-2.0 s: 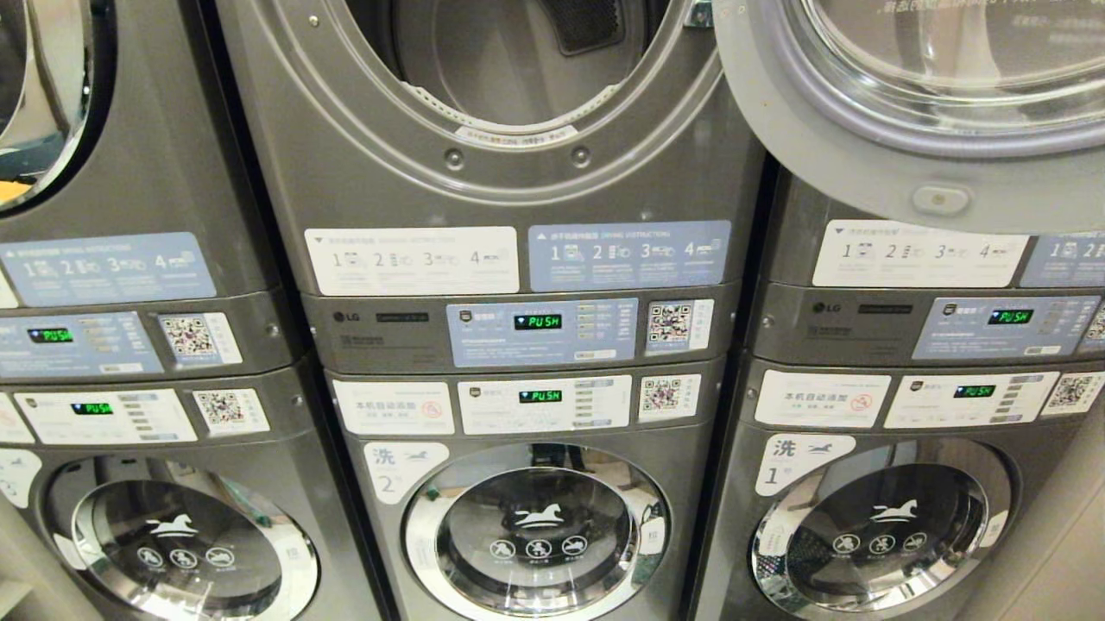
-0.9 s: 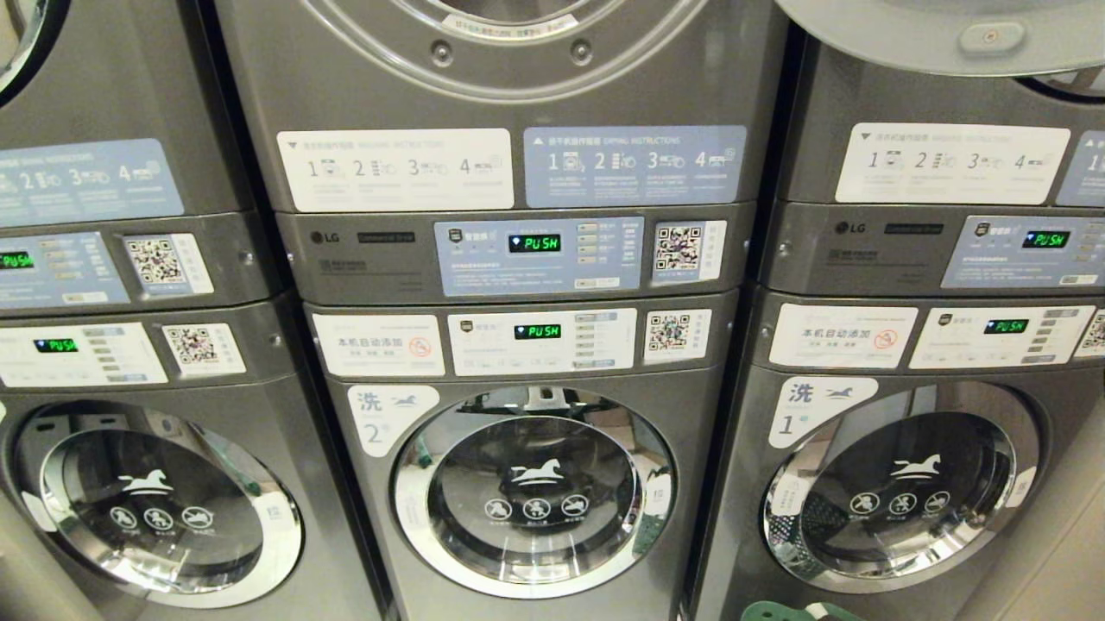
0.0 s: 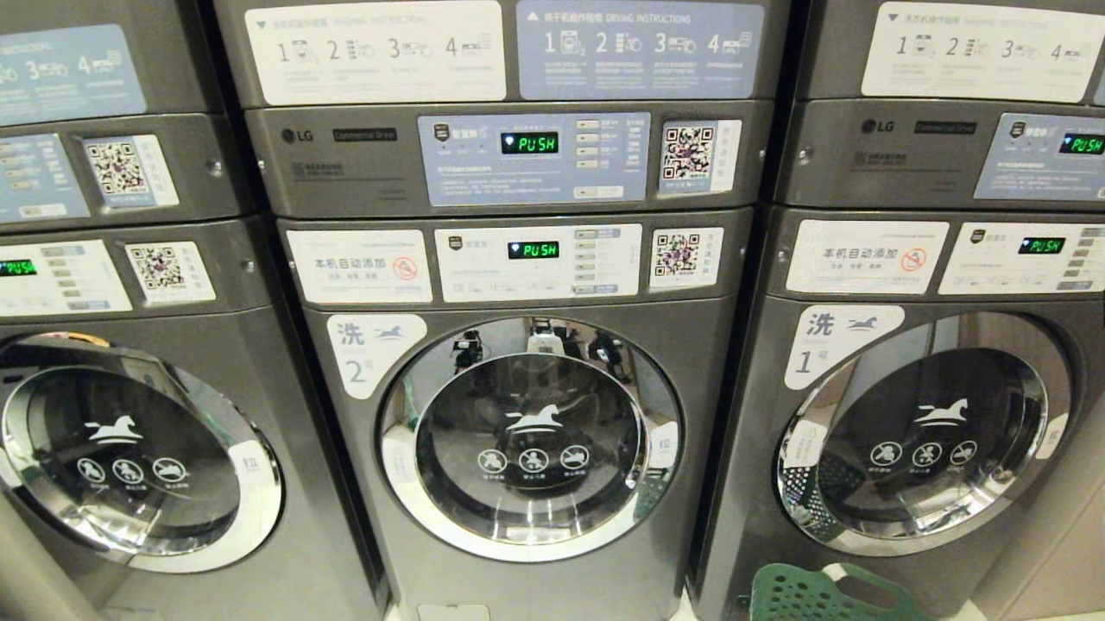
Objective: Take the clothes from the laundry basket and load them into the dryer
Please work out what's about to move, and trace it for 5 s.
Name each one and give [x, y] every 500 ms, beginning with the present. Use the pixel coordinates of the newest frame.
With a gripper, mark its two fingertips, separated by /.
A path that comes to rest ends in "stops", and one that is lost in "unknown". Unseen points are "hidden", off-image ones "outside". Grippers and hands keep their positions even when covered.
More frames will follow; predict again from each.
faded gray denim garment: hidden hidden hidden hidden [812, 607] [820, 597] [830, 584] [840, 572] [850, 556] [858, 544] [867, 531]
right gripper: outside outside outside outside outside outside outside [962, 579]/[981, 550] [933, 583]/[951, 553] [911, 579]/[928, 531] [894, 592]/[908, 528]

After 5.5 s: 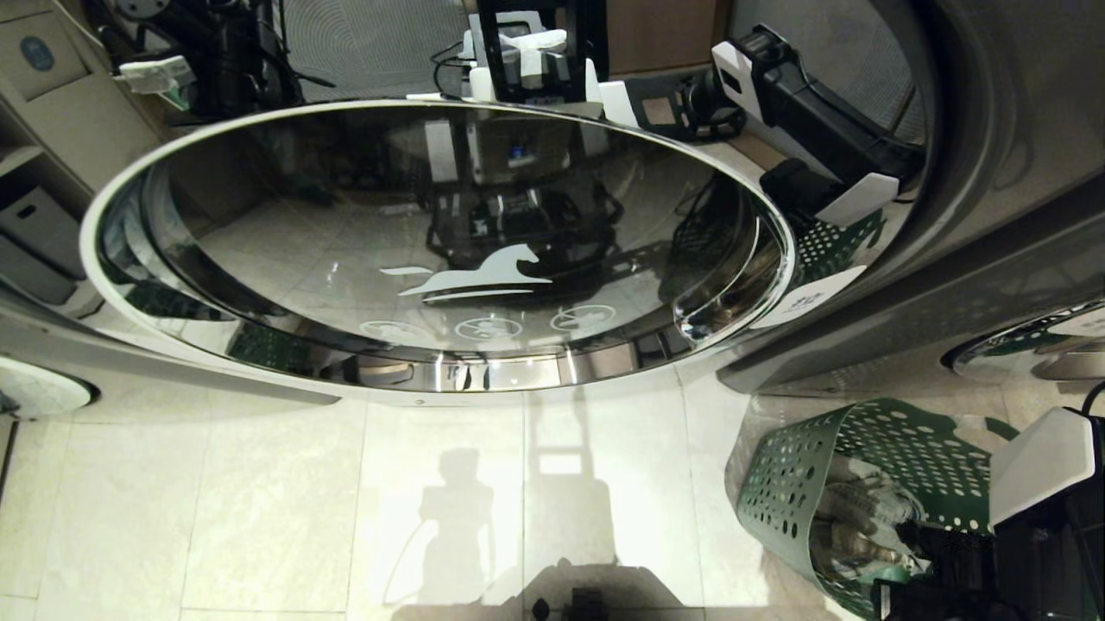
faded gray denim garment: [868, 530] [868, 530] [868, 530] [868, 530] [868, 530] [868, 530] [868, 530] [875, 526] [898, 517] [943, 485] [988, 485]
right gripper: [887, 597]/[901, 528] [876, 595]/[896, 505] [859, 579]/[878, 494] [842, 562]/[859, 483] [838, 549]/[852, 485] [845, 541]/[856, 498] [853, 532]/[860, 511] [877, 526]/[882, 512] [931, 505]/[934, 492] [1005, 480]/[1009, 466] outside

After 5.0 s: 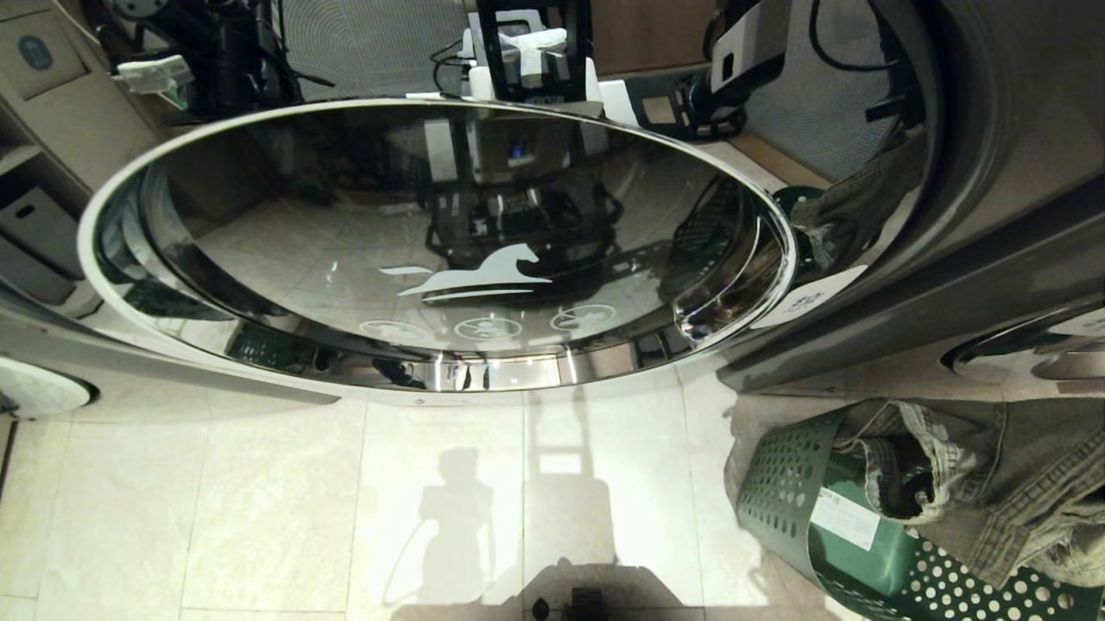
faded gray denim garment: [988, 485] [976, 480] [963, 440] [966, 436] [964, 438] [953, 443] [947, 465] [946, 485] [949, 505] [952, 530] [955, 547]

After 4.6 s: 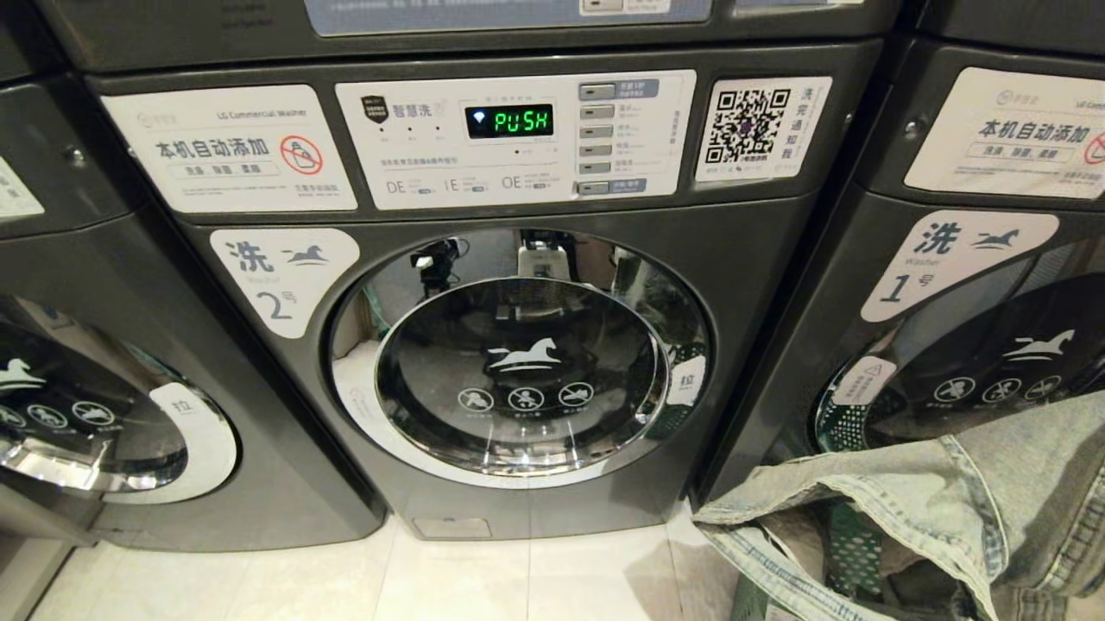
faded gray denim garment: [953, 535] [955, 549] [960, 557] [966, 559] [964, 560] [962, 561] [960, 564] stops

